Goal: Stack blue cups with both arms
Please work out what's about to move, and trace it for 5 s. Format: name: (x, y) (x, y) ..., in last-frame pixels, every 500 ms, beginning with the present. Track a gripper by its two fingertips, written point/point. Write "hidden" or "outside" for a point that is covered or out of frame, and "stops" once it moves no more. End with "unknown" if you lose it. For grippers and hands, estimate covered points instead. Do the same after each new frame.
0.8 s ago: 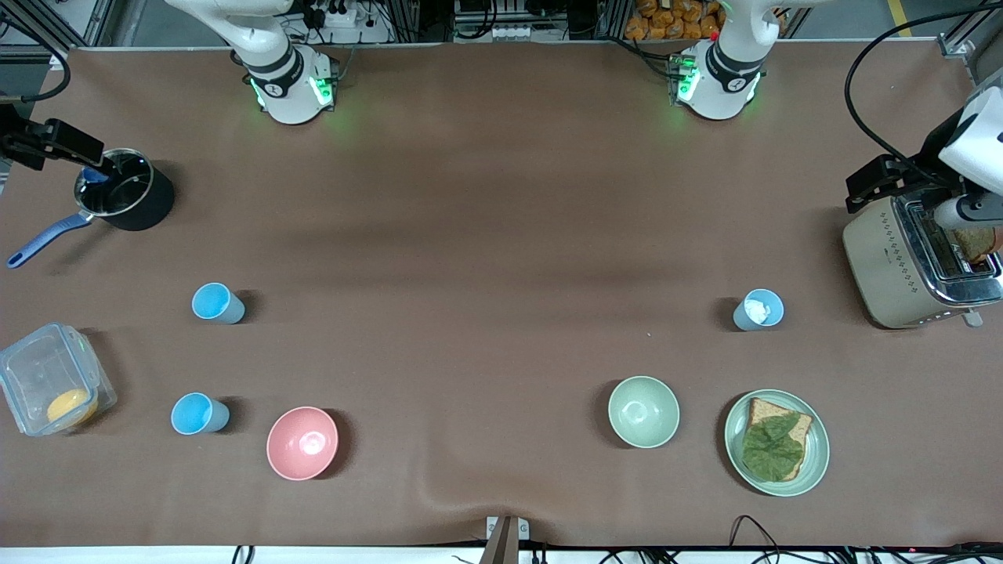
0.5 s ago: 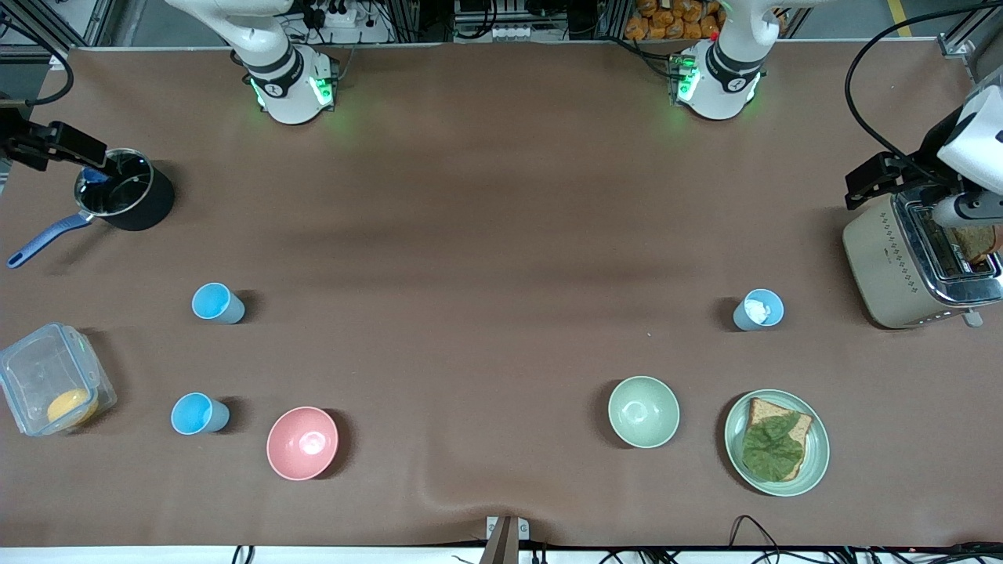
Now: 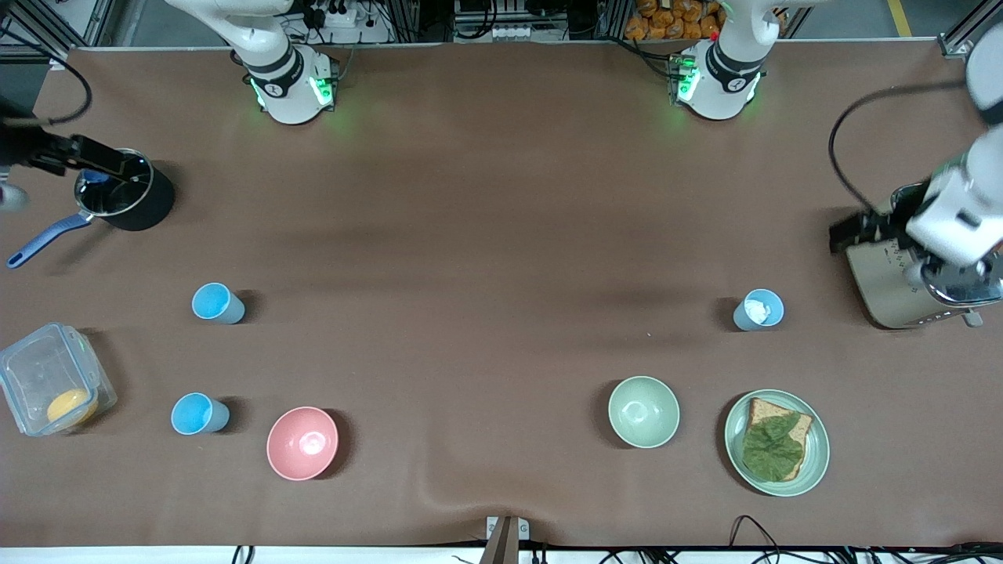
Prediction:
bright blue cup: (218, 304) (218, 304) (218, 304) (218, 304) (218, 304) (218, 303) (223, 295) (227, 284) (246, 274) (305, 265) (378, 253)
pale blue cup with white contents: (758, 310) (758, 310) (758, 310) (758, 310) (742, 310) (632, 302) (511, 257) (494, 251) (481, 248) stops
robot's left gripper: (835, 248)/(897, 245) (783, 305)/(832, 303) (755, 306)/(797, 304) (756, 309)/(794, 306) (755, 311)/(761, 311) (639, 304)/(641, 303) (524, 253)/(526, 253) (496, 244)/(497, 243) (481, 254)/(504, 246) (546, 265)/(594, 249) (693, 277)/(751, 265)
robot's right gripper: (67, 170)/(128, 175) (133, 242)/(182, 248) (166, 272)/(210, 278) (172, 288)/(212, 296) (184, 289)/(222, 297) (200, 292)/(214, 294) (205, 292)/(208, 293) (205, 282)/(207, 282) (221, 268)/(223, 269) (290, 259)/(292, 260) (363, 244)/(366, 246)

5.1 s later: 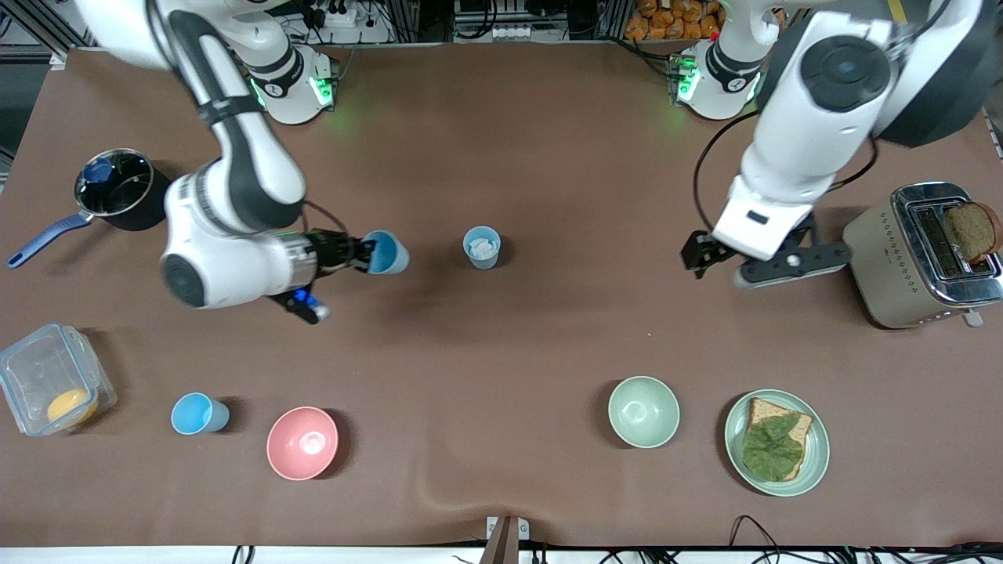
bright blue cup: (386, 252) (443, 236) (463, 234) (474, 229) (480, 233) (482, 236) stops
robot's left gripper: (699, 273)/(757, 261) (786, 256)/(847, 251) (799, 239)/(863, 236) (801, 224)/(866, 219) (804, 216)/(870, 211) (796, 209)/(861, 203) (790, 202)/(855, 193) (802, 204)/(866, 193) (818, 202)/(882, 190) (826, 198)/(895, 203) (833, 210)/(901, 218)
robot's right gripper: (371, 242)/(374, 243) (431, 224)/(434, 225) (449, 221)/(451, 223) (460, 216)/(463, 218) (463, 219)/(465, 221) (471, 219)/(473, 221) (463, 217)/(478, 228) (383, 230)/(424, 252) (250, 238)/(300, 246) (180, 244)/(239, 247) (101, 217)/(165, 217)

